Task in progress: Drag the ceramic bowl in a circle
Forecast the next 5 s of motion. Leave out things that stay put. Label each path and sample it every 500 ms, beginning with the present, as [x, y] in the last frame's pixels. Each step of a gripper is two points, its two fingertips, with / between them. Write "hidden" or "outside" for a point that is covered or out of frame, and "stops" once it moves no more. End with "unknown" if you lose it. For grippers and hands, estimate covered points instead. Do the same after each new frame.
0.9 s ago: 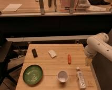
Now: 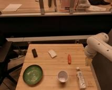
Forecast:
robot's right gripper: [86, 65]/[83, 52] [86, 65]/[83, 52] [86, 65]/[83, 52] [83, 65]/[80, 52] [80, 65]/[76, 53] [75, 66]/[70, 53] [71, 66]/[64, 54] [66, 67]/[58, 56] [62, 68]/[53, 58] [59, 69]/[50, 60] [58, 70]/[48, 61]

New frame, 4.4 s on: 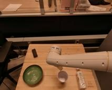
robot's right gripper: [60, 69]/[51, 59] [58, 70]/[49, 61] [57, 70]/[46, 62] [55, 71]/[45, 64] [54, 71]/[43, 65] [53, 72]/[41, 66] [51, 71]/[41, 67] [48, 70]/[42, 68] [46, 70]/[44, 69] stops

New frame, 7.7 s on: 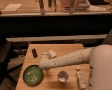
green ceramic bowl: [33, 75] [33, 75] [33, 75] [33, 75] [33, 75] [33, 75] [33, 75] [33, 75] [34, 73] [35, 71] [36, 70]
robot's right gripper: [46, 70]/[44, 70] [46, 71]/[44, 70] [47, 71]/[43, 70] [48, 70]/[37, 70] [47, 70]/[34, 72] [47, 71]/[34, 73] [48, 73]/[36, 74] [44, 73]/[39, 73] [43, 72]/[42, 72] [44, 71]/[43, 71] [44, 70]/[43, 71]

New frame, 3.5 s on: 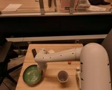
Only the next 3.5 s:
green ceramic bowl: [33, 75] [34, 73] [35, 71] [36, 70] [37, 70] [38, 69] [39, 69] [39, 69]
robot's right gripper: [44, 73]/[39, 73] [43, 72]/[42, 72] [44, 71]/[43, 71] [44, 70]/[43, 71] [45, 70]/[44, 70] [46, 70]/[45, 70] stops

